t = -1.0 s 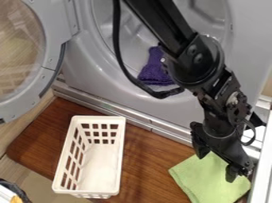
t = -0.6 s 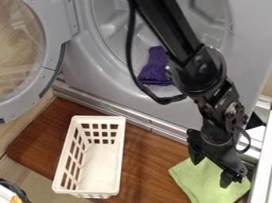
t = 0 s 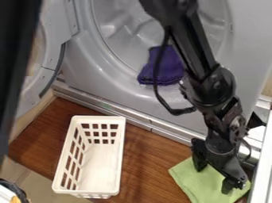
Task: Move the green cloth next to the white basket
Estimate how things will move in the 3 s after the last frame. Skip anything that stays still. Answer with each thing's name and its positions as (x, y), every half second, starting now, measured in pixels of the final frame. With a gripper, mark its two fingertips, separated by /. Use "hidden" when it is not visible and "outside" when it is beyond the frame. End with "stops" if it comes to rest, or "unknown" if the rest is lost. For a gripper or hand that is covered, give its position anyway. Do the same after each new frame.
green cloth: (210, 180) (210, 180) (197, 181) (168, 181) (143, 178) (126, 177) (108, 175)
white plastic basket: (91, 156) (91, 156) (91, 156) (91, 156) (84, 156) (67, 155) (50, 154)
black robot gripper: (199, 171)/(225, 193) (198, 172)/(223, 194) (184, 173)/(210, 194) (156, 174)/(182, 192) (129, 172)/(157, 185) (112, 171)/(141, 181) (95, 170)/(124, 178)

